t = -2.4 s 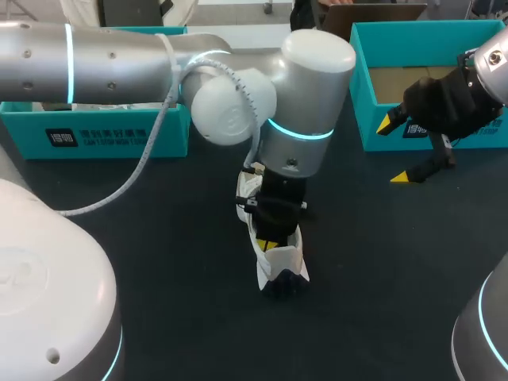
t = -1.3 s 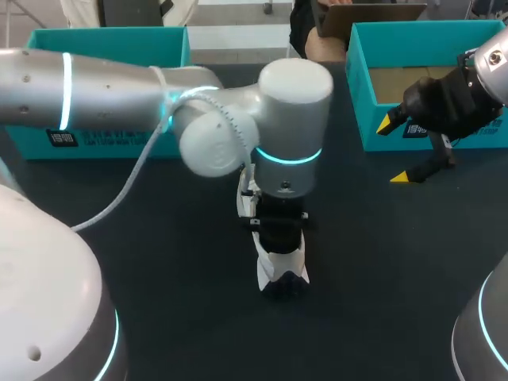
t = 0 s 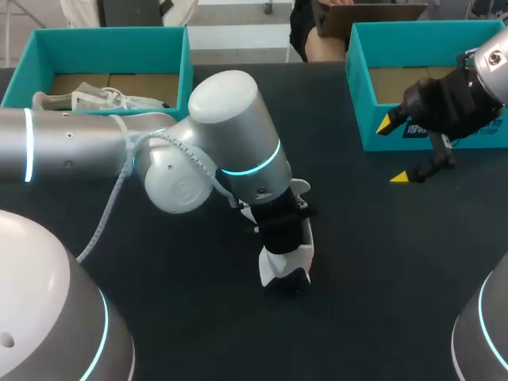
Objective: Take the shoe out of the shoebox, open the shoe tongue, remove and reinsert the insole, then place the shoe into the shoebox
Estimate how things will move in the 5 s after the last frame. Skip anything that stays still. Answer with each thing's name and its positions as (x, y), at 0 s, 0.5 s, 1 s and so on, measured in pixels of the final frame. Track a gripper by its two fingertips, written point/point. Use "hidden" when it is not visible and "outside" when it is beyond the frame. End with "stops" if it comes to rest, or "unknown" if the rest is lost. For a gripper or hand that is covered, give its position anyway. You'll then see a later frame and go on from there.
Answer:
robot's left gripper: (298, 255)/(297, 255) (290, 252)/(289, 252) (287, 235)/(286, 235) (278, 226)/(268, 228) (287, 224)/(247, 229) (296, 215)/(253, 221) (292, 192)/(250, 201) (278, 198)/(259, 202) (277, 214)/(269, 215) (279, 207)/(268, 211) (277, 212)/(265, 218)

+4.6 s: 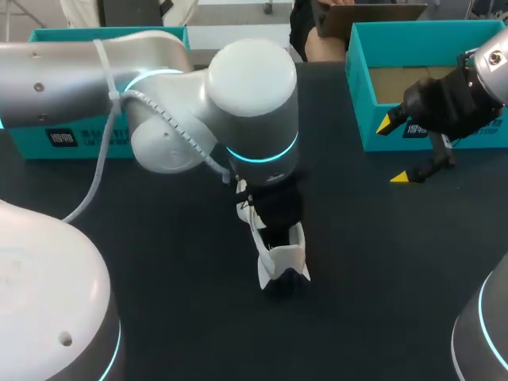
beige and white sneaker: (271, 228) (271, 228) (271, 228) (271, 228) (271, 228) (271, 228) (271, 228) (266, 218) (252, 176) (238, 144) (225, 125)
robot's left gripper: (278, 211)/(267, 215) (282, 209)/(265, 219) (288, 195)/(255, 225) (285, 208)/(270, 250) (286, 232)/(292, 268) (287, 249)/(295, 282) (285, 264)/(290, 286) (282, 277)/(284, 286) (262, 239)/(264, 248) (248, 203)/(249, 212) (228, 176)/(228, 184)

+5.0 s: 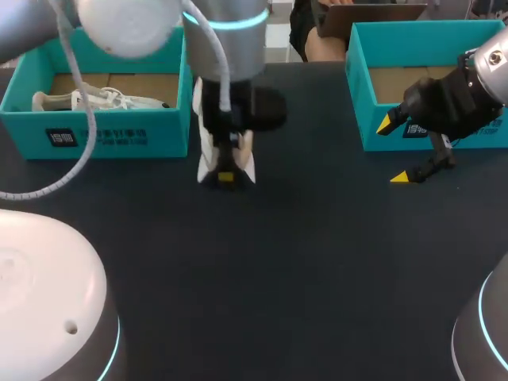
beige and white sneaker: (225, 125) (172, 80) (119, 35) (95, 25) (71, 14) (55, 10) (53, 11) (60, 13) (74, 24) (94, 43) (106, 61)
robot's left gripper: (228, 176)/(228, 184) (167, 110)/(165, 116) (98, 70)/(94, 75) (50, 48)/(46, 53) (35, 38)/(32, 41) (34, 39)/(30, 42) (7, 30)/outside (0, 20)/outside (7, 25)/outside (33, 46)/(25, 44) (50, 66)/(43, 65)

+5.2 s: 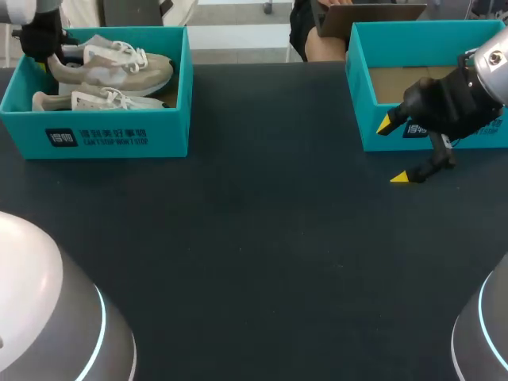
white sneaker with black N logo: (100, 111) (100, 111) (100, 111) (100, 111) (100, 111) (100, 111) (100, 111) (100, 111) (98, 109) (87, 87) (75, 59)
robot's left gripper: (55, 74)/(48, 73) (62, 82)/(53, 80) (76, 70)/(42, 66) (67, 53)/(30, 52) (60, 70)/(22, 70) (53, 88)/(14, 88) (47, 102)/(19, 101) (51, 114)/(30, 113) (39, 118)/(34, 117) (22, 88)/(17, 87) outside

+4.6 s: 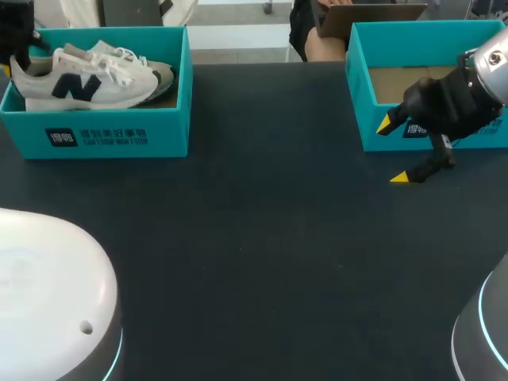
white sneaker with black N logo: (84, 81) (72, 53) (72, 45) (89, 60) (150, 114) (213, 156) (239, 200) (240, 216) (238, 231) (239, 238) (239, 238)
robot's left gripper: (18, 80)/(12, 78) outside outside (7, 61)/(1, 59) (72, 119)/(66, 118) (135, 166)/(129, 166) (163, 205)/(157, 204) (161, 215)/(155, 214) (163, 230)/(157, 229) (178, 240)/(159, 236) (189, 214)/(142, 211)

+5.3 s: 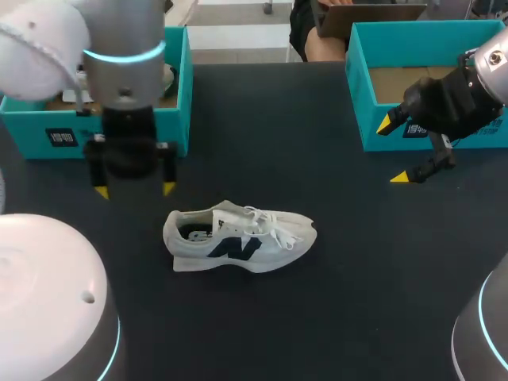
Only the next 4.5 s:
robot's left gripper: (161, 194)/(110, 198) (126, 187)/(74, 198) (93, 183)/(46, 206) (84, 185)/(43, 216) (73, 187)/(43, 223) (64, 195)/(45, 231) (67, 199)/(54, 235) (101, 215)/(93, 254) (126, 222)/(123, 258) (129, 222)/(126, 258)

